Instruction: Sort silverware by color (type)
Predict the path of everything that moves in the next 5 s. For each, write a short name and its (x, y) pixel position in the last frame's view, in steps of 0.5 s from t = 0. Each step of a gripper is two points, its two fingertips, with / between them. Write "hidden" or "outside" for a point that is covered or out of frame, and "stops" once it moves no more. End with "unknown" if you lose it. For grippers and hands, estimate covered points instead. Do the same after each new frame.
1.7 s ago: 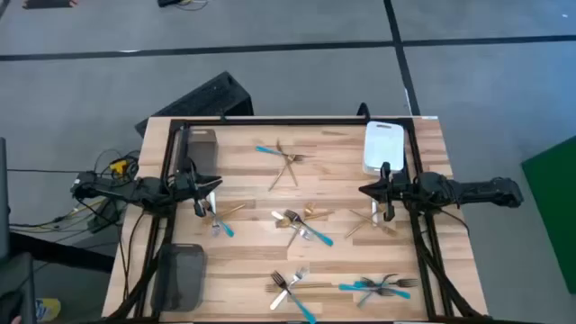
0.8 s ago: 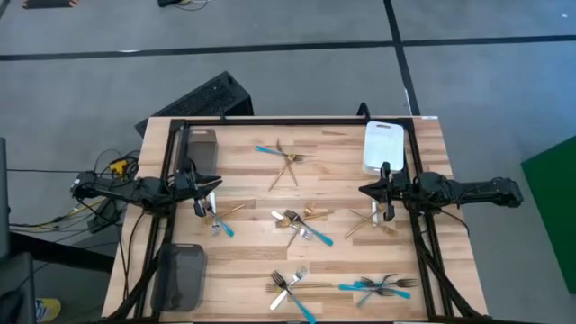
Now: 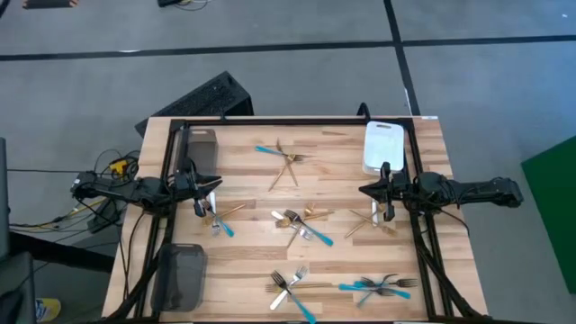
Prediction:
robot's left gripper: (222, 179)/(222, 181) (222, 179)/(222, 181) (221, 177)/(222, 179) (215, 162)/(216, 164) (222, 169)/(223, 171) (227, 172)/(228, 174) (227, 173)/(228, 175) (228, 178)/(229, 180) (226, 178)/(227, 180) (230, 188)/(230, 190) (231, 193)/(231, 197)
robot's right gripper: (359, 189)/(359, 188) (359, 188)/(359, 187) (360, 190)/(360, 189) (356, 179)/(356, 178) (350, 173)/(350, 172) (347, 167)/(349, 165) (361, 183)/(364, 181) (364, 197)/(367, 195) (371, 200)/(374, 198) (373, 209)/(376, 206) (369, 204)/(375, 199)

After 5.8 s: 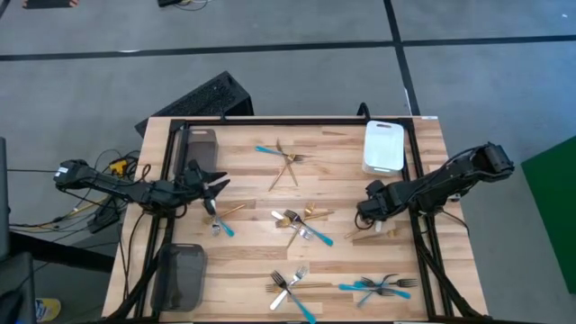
silver fork: (379, 214) (383, 212) (363, 182) (368, 171) (374, 160) (379, 151) stops
robot's left gripper: (228, 174)/(230, 180) (221, 167)/(225, 171) (221, 169)/(225, 173) (222, 172)/(226, 176) (224, 175)/(228, 180) (228, 181)/(232, 185) (234, 183)/(237, 188) (236, 182)/(237, 188) (243, 185)/(245, 192) (251, 192)/(252, 199) (250, 198)/(252, 204)
robot's right gripper: (377, 207)/(386, 202) (374, 207)/(376, 206) (354, 172)/(356, 171) (382, 132)/(385, 131) (375, 141)/(384, 136) (348, 156)/(356, 150) (331, 183)/(337, 174) (330, 197)/(336, 188) (322, 223)/(327, 213) (308, 231)/(313, 222) (308, 237)/(312, 227)

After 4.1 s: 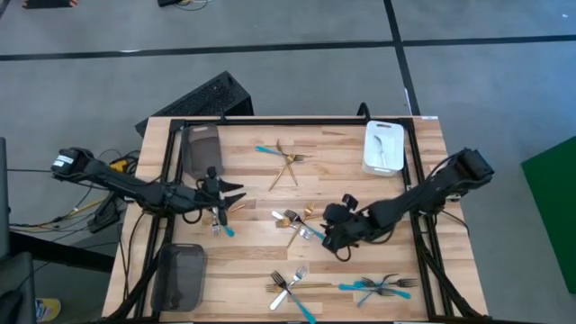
blue-handled fork: (309, 228) (309, 228) (309, 228) (308, 228) (308, 228) (307, 221) (305, 215) (298, 216) (291, 216) (276, 205) (228, 154)
robot's left gripper: (245, 188)/(247, 195) (251, 193)/(253, 200) (250, 198)/(252, 204) (250, 198)/(252, 204) (250, 198)/(252, 204) (250, 196)/(253, 202) (254, 196)/(255, 202) (265, 198)/(265, 206) (289, 204)/(289, 216) (282, 201)/(282, 201) (221, 144)/(221, 144)
robot's right gripper: (319, 225)/(324, 215) (307, 234)/(312, 224) (308, 236)/(312, 226) (310, 231)/(315, 222) (312, 235)/(316, 225) (313, 233)/(314, 230) (306, 217)/(306, 217) (294, 209)/(294, 208) (288, 214)/(288, 213) (289, 222)/(290, 217) (290, 232)/(290, 224)

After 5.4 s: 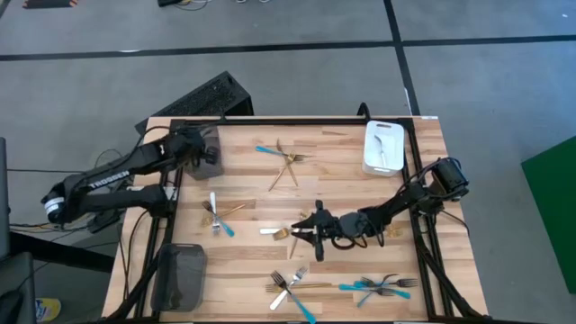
gold fork: (298, 233) (298, 233) (298, 233) (298, 233) (297, 233) (293, 235) (281, 229) (274, 225) (274, 223) (236, 212) (199, 241)
robot's left gripper: (204, 143)/(205, 143) (194, 139)/(202, 141) (238, 154)/(243, 162) (245, 191)/(248, 200) (247, 190)/(251, 199) (247, 187)/(251, 195) (263, 197)/(265, 206) (282, 212)/(282, 222) (280, 216)/(281, 217) (239, 201)/(239, 202) (211, 248)/(211, 249)
robot's right gripper: (291, 234)/(291, 226) (292, 233)/(293, 225) (293, 221)/(296, 214) (304, 205)/(310, 200) (303, 213)/(308, 206) (304, 217)/(305, 215) (289, 209)/(289, 209) (283, 206)/(283, 205) (283, 207)/(283, 206) (280, 197)/(283, 189) (281, 196)/(284, 188)

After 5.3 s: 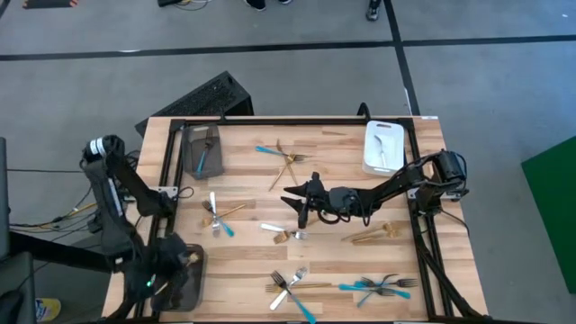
robot's left gripper: (187, 269)/(187, 269) (182, 263)/(184, 265) (193, 252)/(198, 258) (220, 231)/(223, 239) (233, 214)/(237, 222) (235, 203)/(240, 210) (241, 206)/(245, 213) (243, 201)/(247, 207) (248, 204)/(252, 210) stops
robot's right gripper: (281, 196)/(284, 188) (281, 197)/(284, 188) (285, 208)/(288, 200) (296, 220)/(299, 212) (352, 229)/(354, 224) (385, 236)/(386, 229) (365, 247)/(367, 240) (314, 237)/(316, 230) (285, 235)/(287, 225) (272, 236)/(273, 225) (288, 228)/(288, 225)

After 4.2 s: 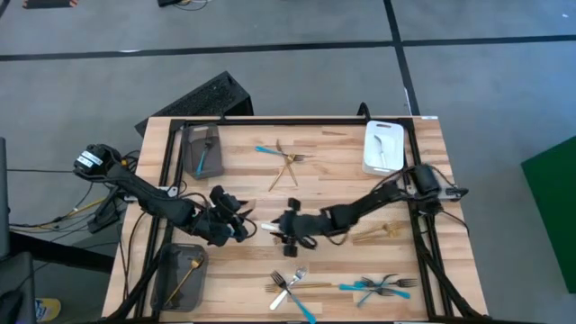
silver fork: (284, 231) hidden hidden (293, 204) (293, 204) (293, 204) (298, 207) (300, 210) (299, 212) (294, 216) (285, 224)
gold fork: hidden hidden hidden (311, 209) (311, 209) (305, 211) (308, 219) (310, 223) (312, 224) (310, 223) (305, 221)
robot's right gripper: (269, 234)/(271, 223) (278, 232)/(279, 224) (287, 227)/(287, 224) (297, 202)/(297, 202) (310, 197)/(312, 193) (306, 210)/(307, 206) (305, 210)/(307, 205) (301, 216)/(306, 208) (300, 219)/(303, 213) (301, 217)/(302, 216) (303, 207)/(304, 206)

